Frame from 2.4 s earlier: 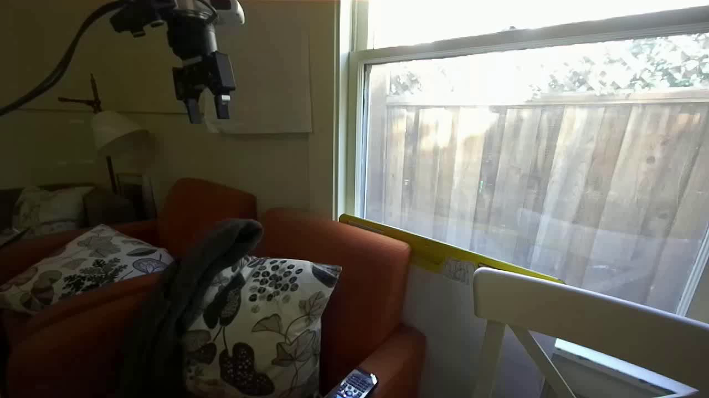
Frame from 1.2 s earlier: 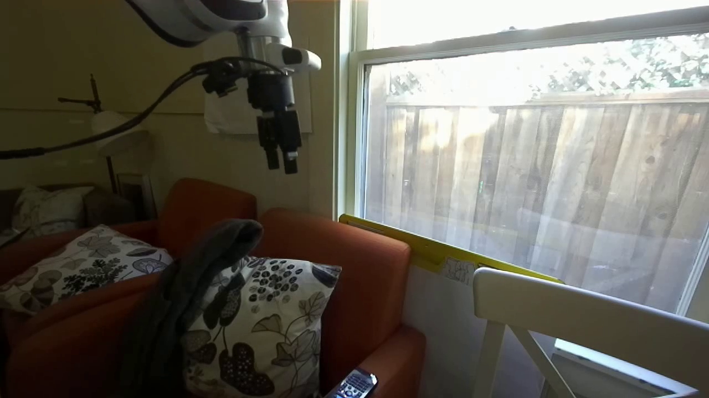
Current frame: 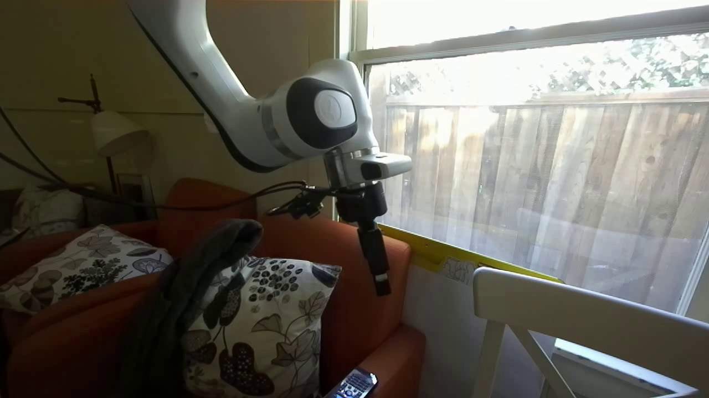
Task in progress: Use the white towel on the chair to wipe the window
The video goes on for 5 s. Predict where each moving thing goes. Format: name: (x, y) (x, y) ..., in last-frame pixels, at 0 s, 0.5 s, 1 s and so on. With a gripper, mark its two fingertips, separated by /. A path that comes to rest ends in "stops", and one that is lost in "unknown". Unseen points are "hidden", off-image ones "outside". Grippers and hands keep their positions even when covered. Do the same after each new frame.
gripper: (385, 292)/(378, 273) (409, 301)/(396, 282) (449, 364)/(420, 338) outside/(441, 392) outside/(434, 391) outside outside outside outside outside outside

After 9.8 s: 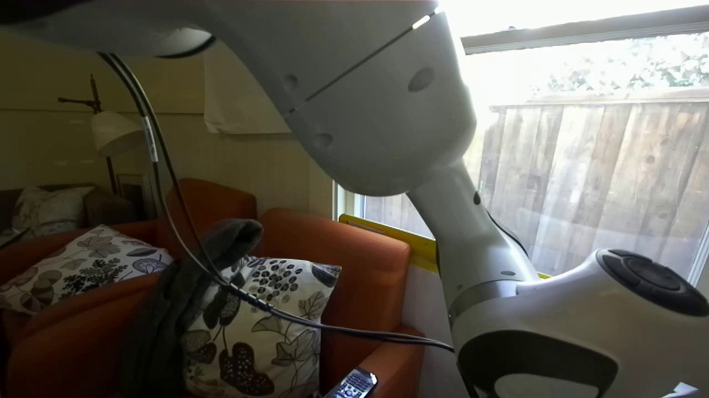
white towel: hidden (498, 396) (504, 342) (471, 254) (434, 205) (419, 188) (419, 177) (428, 158) stops
gripper: outside outside (527, 269)/(525, 267) (484, 162)/(482, 161) (432, 139)/(431, 138) (421, 125)/(420, 124) (421, 124)/(420, 123) (427, 101)/(426, 100) (429, 104)/(429, 103) (432, 107)/(432, 106) (426, 107)/(425, 106)

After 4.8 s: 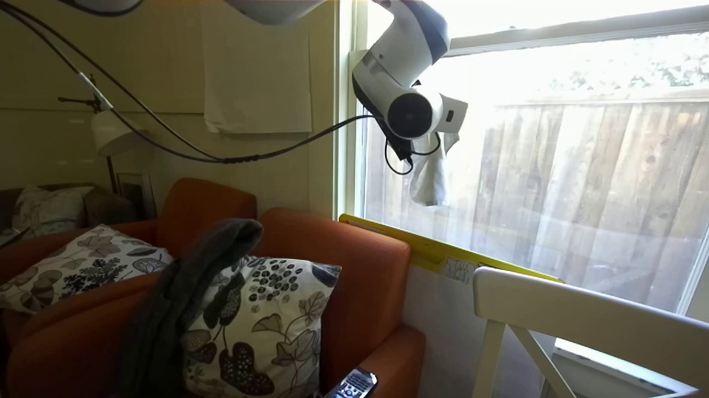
white towel: (430, 158) (428, 156) (430, 159) (429, 170) (430, 176) (439, 188) (447, 201) (455, 202) (460, 180) (434, 148) (415, 147)
gripper: (429, 107)/(428, 106) (427, 108)/(426, 106) (432, 111)/(431, 110) (431, 130)/(431, 129) (431, 130)/(431, 129) (428, 165)/(428, 164) (442, 185)/(442, 183) (468, 161)/(468, 160) (465, 132)/(465, 130) (439, 87)/(439, 86) (406, 101)/(406, 100)

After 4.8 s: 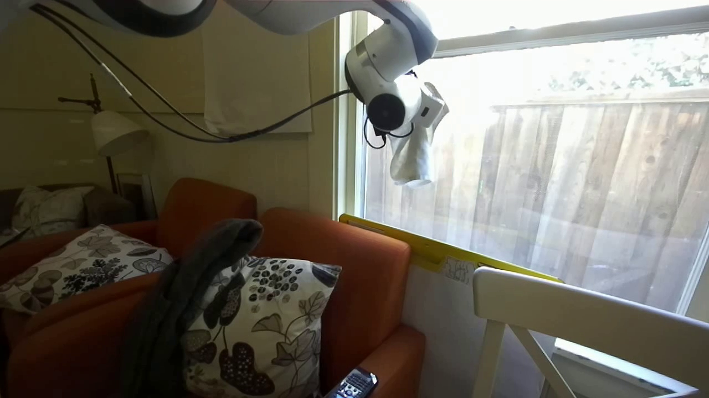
white towel: (418, 135) (412, 165) (410, 192) (438, 197) (473, 172) (492, 139) (465, 154) (438, 168) (426, 179) (466, 176) (494, 185)
gripper: (417, 88)/(416, 87) (404, 124)/(404, 123) (415, 152)/(414, 150) (446, 156)/(446, 154) (494, 115)/(494, 114) (490, 85)/(490, 83) (437, 100)/(437, 98) (409, 123)/(409, 122) (430, 131)/(430, 130) (485, 117)/(484, 116) (499, 131)/(499, 130)

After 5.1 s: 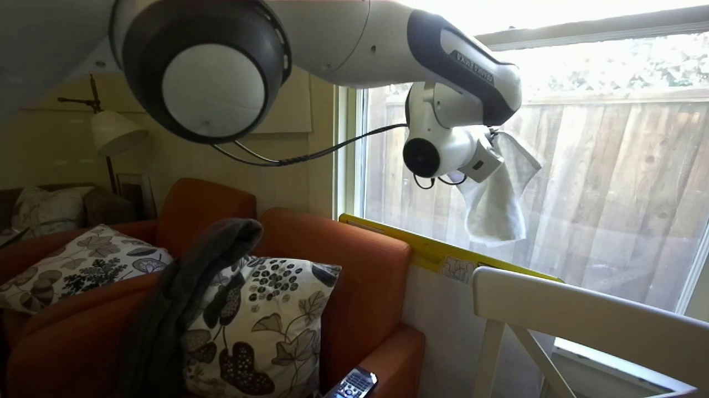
white towel: (497, 187) (457, 190) (417, 193) (413, 187) (390, 192) (378, 201) (366, 208) (349, 218) (345, 218) (346, 229) (348, 241)
gripper: (490, 136)/(490, 134) (455, 148)/(455, 147) (417, 150)/(417, 149) (413, 140)/(413, 139) (395, 140)/(395, 139) (379, 155)/(378, 154) (352, 163)/(352, 162) (328, 185)/(328, 184) (320, 187)/(317, 174) (327, 176)/(309, 155) (335, 165)/(310, 149)

